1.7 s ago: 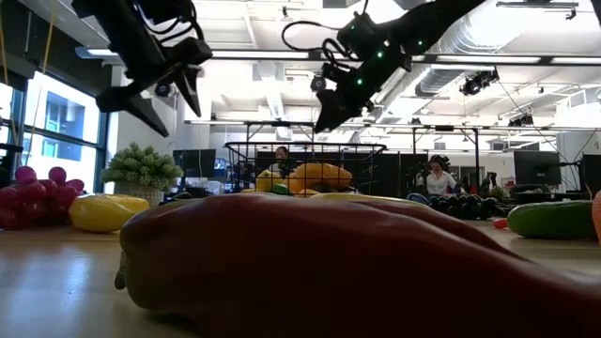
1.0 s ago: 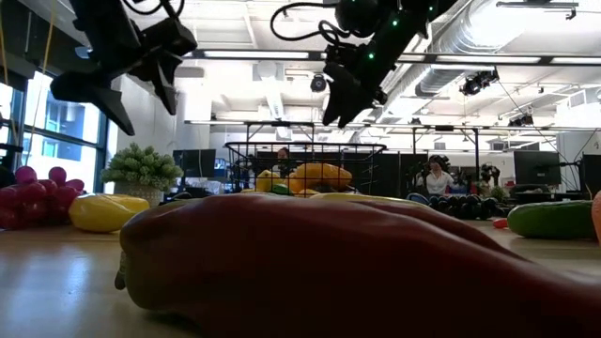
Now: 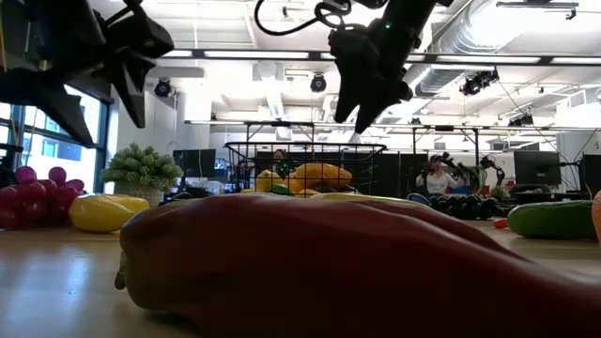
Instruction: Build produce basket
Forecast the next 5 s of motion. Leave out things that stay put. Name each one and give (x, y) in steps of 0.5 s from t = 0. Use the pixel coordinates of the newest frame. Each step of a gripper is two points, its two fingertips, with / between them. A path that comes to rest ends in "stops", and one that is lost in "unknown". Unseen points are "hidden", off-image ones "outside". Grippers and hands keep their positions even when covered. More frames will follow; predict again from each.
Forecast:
yellow banana: (110, 212) (110, 212) (115, 211) (117, 214) (131, 197) (161, 155) (192, 113) (233, 81) (246, 83) (258, 101) (265, 124)
robot's left gripper: (93, 148)/(140, 130) (80, 179)/(138, 165) (73, 206)/(137, 195) (70, 225)/(133, 218) (93, 222)/(120, 219) (126, 192)/(147, 186) (175, 130)/(190, 120) (232, 93)/(242, 84) (236, 89)/(245, 84) (250, 114)/(258, 112) (256, 136)/(264, 136)
robot's right gripper: (340, 123)/(357, 132) (347, 126)/(362, 135) (358, 134)/(371, 140) (363, 136)/(374, 141) (374, 140)/(386, 144) (371, 132)/(389, 139) (368, 124)/(390, 134) (358, 123)/(381, 133) (358, 129)/(381, 136) (350, 126)/(375, 135) (350, 126)/(375, 135)

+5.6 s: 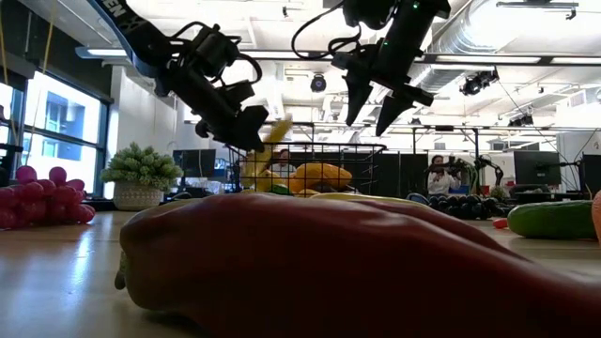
yellow banana: (262, 153) (266, 174) stops
green-tipped yellow banana: (362, 213) (362, 213) (362, 213) (362, 213) (362, 213) (362, 213) (362, 213) (354, 195) (314, 138) (268, 91) (263, 94)
robot's left gripper: (251, 150)/(262, 151) (251, 141)/(265, 142) (245, 97)/(258, 94) (218, 83)/(228, 76) (204, 99)/(211, 90) (204, 99)/(210, 89) (200, 101)/(206, 93) (196, 104)/(202, 97) (194, 104)/(201, 100) (187, 108)/(193, 105) (182, 111)/(189, 112)
robot's right gripper: (350, 126)/(375, 135) (349, 125)/(374, 136) (331, 106)/(352, 124) (329, 91)/(349, 116) (335, 128)/(360, 153) (347, 193)/(374, 206) (364, 217)/(381, 222) (364, 206)/(376, 212) (295, 115)/(307, 130) (249, 70)/(259, 87) (257, 79)/(264, 90)

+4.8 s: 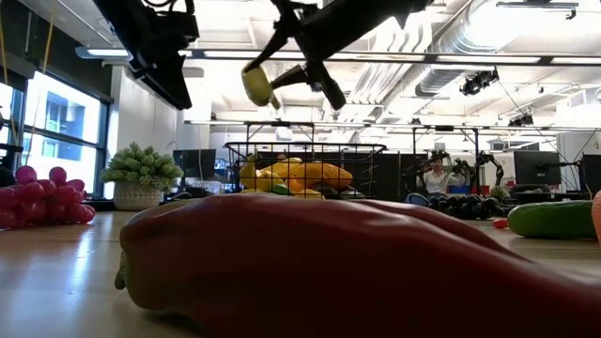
green-tipped yellow banana: (259, 87) (268, 104) (276, 120) (275, 131) (260, 155) stops
robot's left gripper: (183, 109)/(190, 109) (179, 114)/(188, 115) (177, 115)/(188, 116) (177, 115)/(188, 116) (182, 113)/(193, 113) (182, 113)/(193, 113) (180, 120)/(189, 114) (156, 123)/(159, 116) (118, 121)/(116, 113) (96, 112)/(88, 99) (91, 108)/(81, 95)
robot's right gripper: (250, 75)/(258, 88) (274, 93)/(281, 102) (271, 113)/(278, 121) (268, 125)/(276, 133) (269, 125)/(283, 141) (271, 114)/(285, 133) (288, 102)/(305, 118) (311, 82)/(330, 99) (330, 71)/(353, 92) (349, 40)/(378, 72) (462, 71)/(486, 93)

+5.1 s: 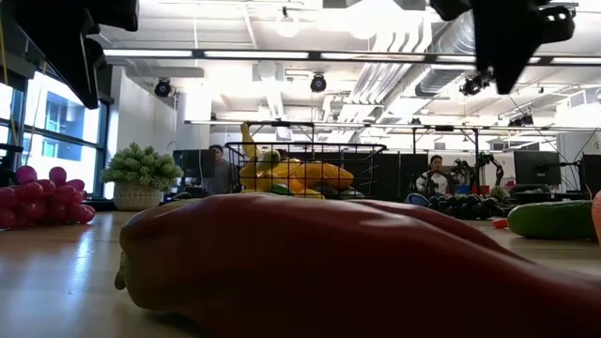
green cucumber: (562, 221) (562, 221) (562, 221) (576, 221) (563, 216) (486, 189) (389, 141) (347, 114) (353, 124) (358, 143) (358, 170)
robot's left gripper: (94, 108)/(85, 95) (94, 108)/(86, 95) (95, 108)/(87, 95) (97, 107)/(90, 93) (109, 110)/(107, 98) (122, 114)/(126, 104) (133, 115)/(141, 105) (139, 117)/(151, 108) (147, 118)/(162, 108) (156, 118)/(173, 109) (157, 118)/(174, 108)
robot's right gripper: (482, 76)/(502, 95) (540, 103)/(541, 108) (573, 170)/(568, 167) (588, 222)/(582, 217) (579, 225)/(580, 224) (449, 180)/(454, 185) (361, 118)/(367, 125) (339, 86)/(342, 92) (351, 98)/(355, 103) (349, 131)/(354, 135) (352, 134)/(363, 144)

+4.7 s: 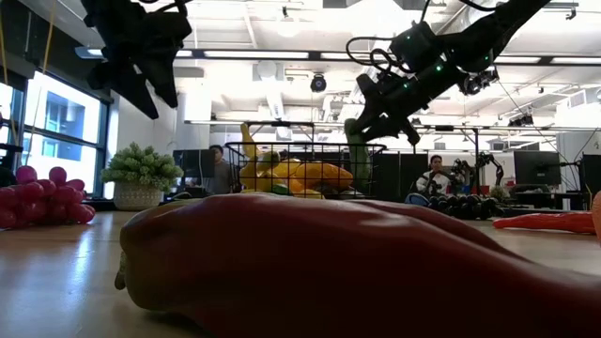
green cucumber: (359, 153) (357, 181) stops
robot's left gripper: (157, 118)/(174, 108) (157, 118)/(174, 108) (157, 118)/(174, 108) (177, 107)/(185, 87) (227, 57)/(217, 29) (254, 42)/(222, 13) (296, 53)/(257, 28) (290, 106)/(231, 80) (285, 166)/(213, 144) (280, 205)/(203, 198) (276, 226)/(198, 223)
robot's right gripper: (349, 134)/(357, 140) (352, 134)/(365, 145) (363, 116)/(375, 128) (383, 107)/(398, 120) (378, 85)/(394, 104) (377, 66)/(393, 89) (382, 73)/(399, 94) (387, 80)/(404, 100) (390, 85)/(408, 104) (392, 87)/(410, 106) (394, 89)/(412, 107)

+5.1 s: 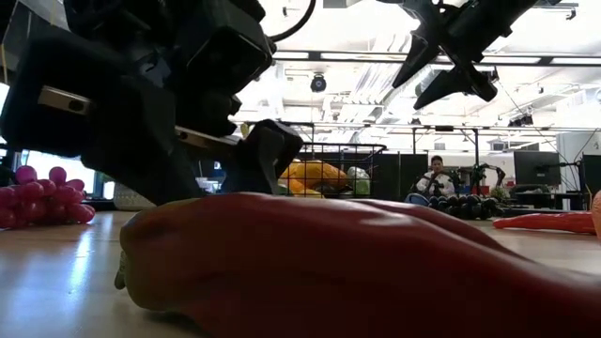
long dark red pepper: (371, 235) (371, 235) (351, 184) (345, 112) (333, 98) (317, 100) (325, 102) (332, 105) (330, 119) (326, 130) (325, 132)
robot's left gripper: (275, 226)/(200, 223) (259, 227)/(232, 225) (273, 179)/(257, 173) (298, 113)/(294, 108) (312, 99)/(316, 93) (300, 104)/(306, 97) (302, 105)/(308, 96) (316, 115)/(324, 108) (312, 124)/(320, 121) (310, 131)/(320, 126) (307, 135)/(323, 126)
robot's right gripper: (394, 89)/(412, 108) (394, 89)/(412, 108) (395, 90)/(413, 109) (398, 96)/(418, 111) (403, 109)/(422, 119) (411, 119)/(429, 125) (415, 123)/(434, 127) (414, 123)/(433, 128) (414, 123)/(433, 128) (413, 123)/(432, 128) (421, 133)/(440, 138)

